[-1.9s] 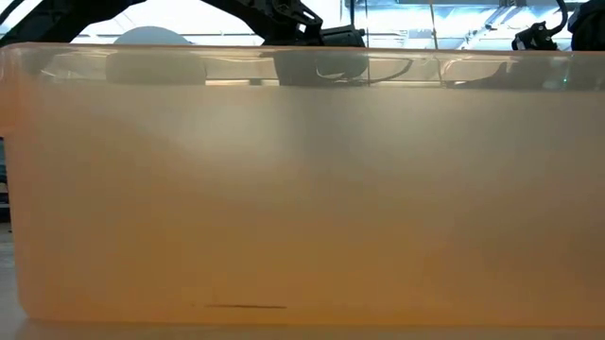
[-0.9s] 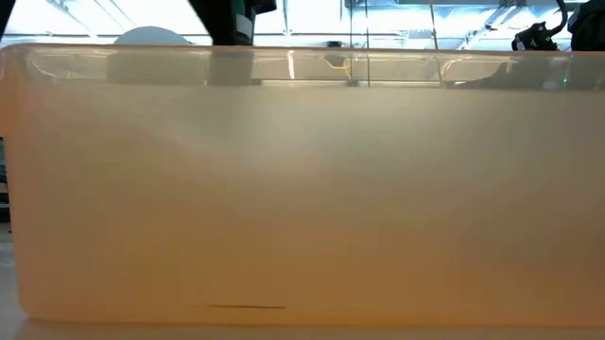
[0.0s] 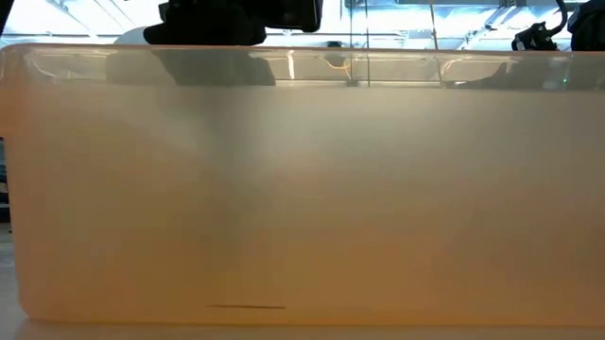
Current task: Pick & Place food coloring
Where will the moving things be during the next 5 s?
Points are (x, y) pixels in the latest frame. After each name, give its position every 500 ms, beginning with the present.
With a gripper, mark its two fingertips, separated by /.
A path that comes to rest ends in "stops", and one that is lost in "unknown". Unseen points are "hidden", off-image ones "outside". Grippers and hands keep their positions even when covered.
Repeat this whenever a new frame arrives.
left gripper: (219, 170)/(236, 159) (228, 124)/(244, 124) (258, 98)/(271, 91) (295, 133)/(298, 125) (317, 175)/(312, 169) (329, 194)/(322, 188) (329, 195)/(322, 190) (328, 195)/(323, 191) (324, 184)/(320, 180) (309, 148)/(308, 144) (299, 119)/(299, 114)

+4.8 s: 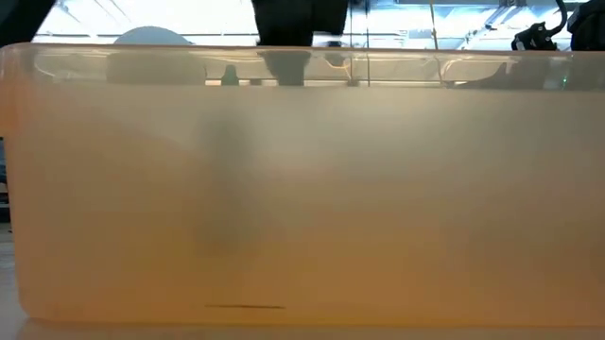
yellow food coloring bottle: (290, 102) (309, 137) (329, 173) (348, 208) hidden hidden hidden hidden hidden hidden hidden
left gripper: (291, 109)/(293, 104) (311, 135)/(309, 129) (332, 162)/(325, 154) (352, 189)/(340, 179) (347, 132)/(327, 121) (336, 100)/(324, 95) (340, 145)/(331, 141) (344, 166)/(335, 162) (347, 177)/(338, 173) (349, 181)/(342, 177) (351, 185)/(345, 181)

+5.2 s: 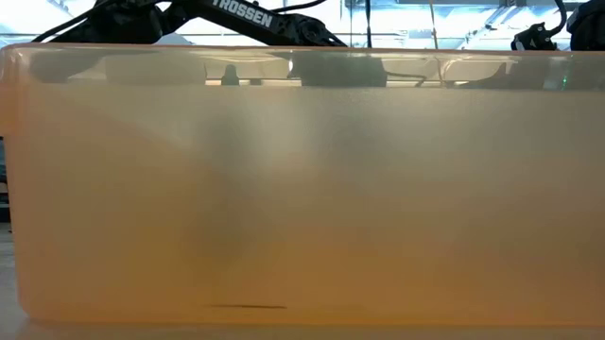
red food coloring bottle: hidden (309, 62) (311, 67) (319, 137) (318, 170) (313, 174) stops
left gripper: (352, 187)/(346, 183) (315, 86)/(317, 82) (311, 69)/(313, 64) (316, 139)/(311, 130) (305, 175)/(293, 161) (301, 155)/(288, 144) (294, 95)/(283, 87) (237, 70)/(244, 63) (219, 117)/(231, 112) (234, 164)/(244, 159) (238, 189)/(247, 183)

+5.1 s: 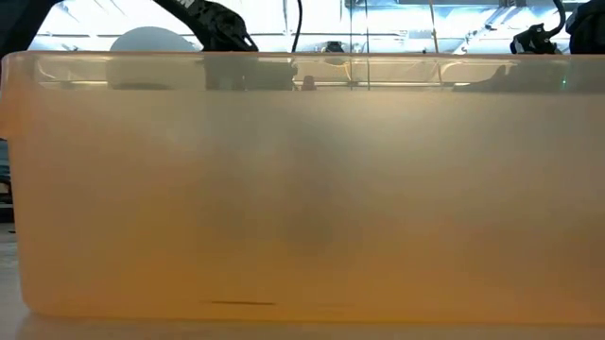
blue food coloring bottle: hidden hidden hidden hidden hidden hidden hidden hidden hidden (217, 57) (192, 141)
left gripper: (238, 194)/(248, 187) (238, 194)/(246, 189) (233, 188)/(241, 184) (229, 182)/(236, 178) (224, 174)/(231, 170) (222, 158)/(229, 154) (219, 141)/(226, 137) (217, 127)/(224, 124) outside (180, 113)/(199, 106) (182, 139)/(203, 130)

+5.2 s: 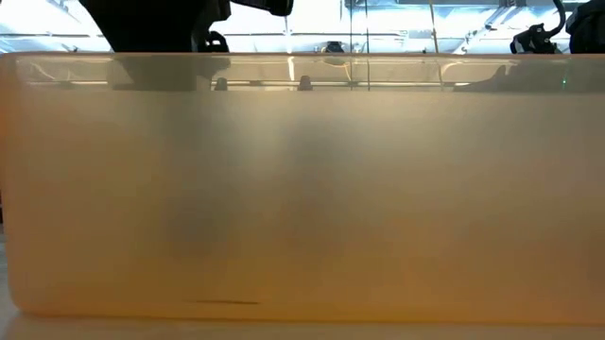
left gripper: (184, 156)/(206, 146) (191, 81)/(210, 79) (217, 106)/(232, 103) (244, 131)/(253, 127) (259, 150)/(265, 145) (256, 159)/(263, 154) (253, 168)/(260, 164) (252, 171)/(259, 167) (253, 170)/(259, 166) (254, 145)/(260, 141) (258, 43)/(263, 40)

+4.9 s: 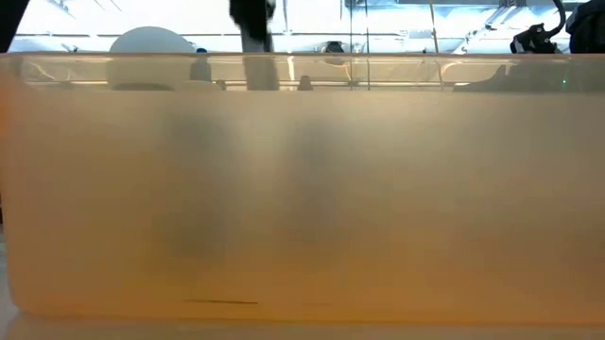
black food coloring bottle: (259, 55) (316, 2) (282, 118) (266, 164) stops
left gripper: (258, 43)/(263, 40) outside (272, 121)/(282, 111) (253, 156)/(267, 145) outside outside (172, 118)/(191, 113) (172, 125)/(191, 121) (174, 147)/(191, 143) (188, 170)/(202, 165) (200, 189)/(214, 183)

